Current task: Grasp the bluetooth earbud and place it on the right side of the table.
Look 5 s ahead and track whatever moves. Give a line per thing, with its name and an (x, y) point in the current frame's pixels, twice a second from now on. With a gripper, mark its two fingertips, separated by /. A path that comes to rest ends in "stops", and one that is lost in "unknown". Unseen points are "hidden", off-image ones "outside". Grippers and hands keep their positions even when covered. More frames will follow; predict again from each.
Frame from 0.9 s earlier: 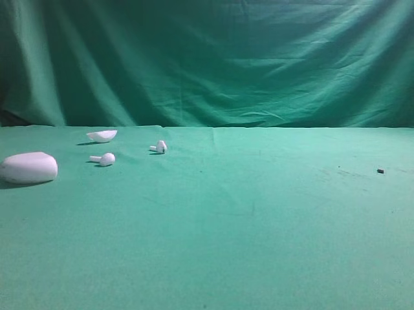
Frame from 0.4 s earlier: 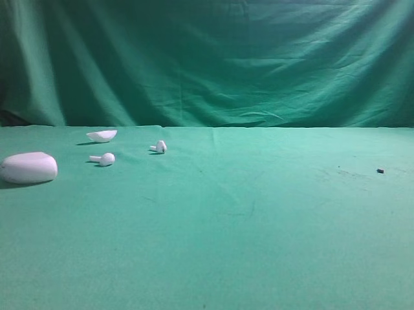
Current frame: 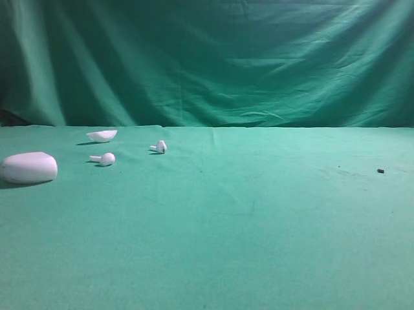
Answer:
white bluetooth earbud: (159, 147) (159, 147) (159, 147) (159, 147) (159, 147) (159, 147) (159, 147) (155, 147) (167, 120) (192, 74) (323, 26)
black robot gripper: outside outside outside outside (216, 73)/(224, 74) (159, 126)/(192, 119) (138, 152)/(179, 146) (144, 152)/(164, 150) (161, 125)/(171, 125) (187, 76)/(197, 75) (314, 30)/(328, 28)

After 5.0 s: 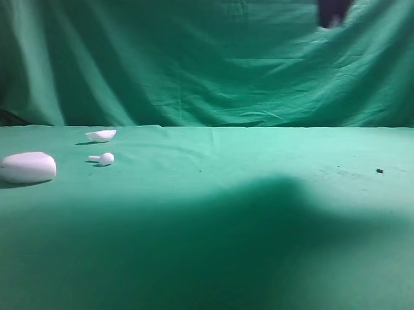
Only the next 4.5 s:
white bluetooth earbud: (334, 22) hidden hidden hidden (413, 165) stops
black robot gripper: (324, 26)/(338, 25) outside outside (411, 160)/(413, 159) (407, 118)/(413, 117) outside outside outside outside outside

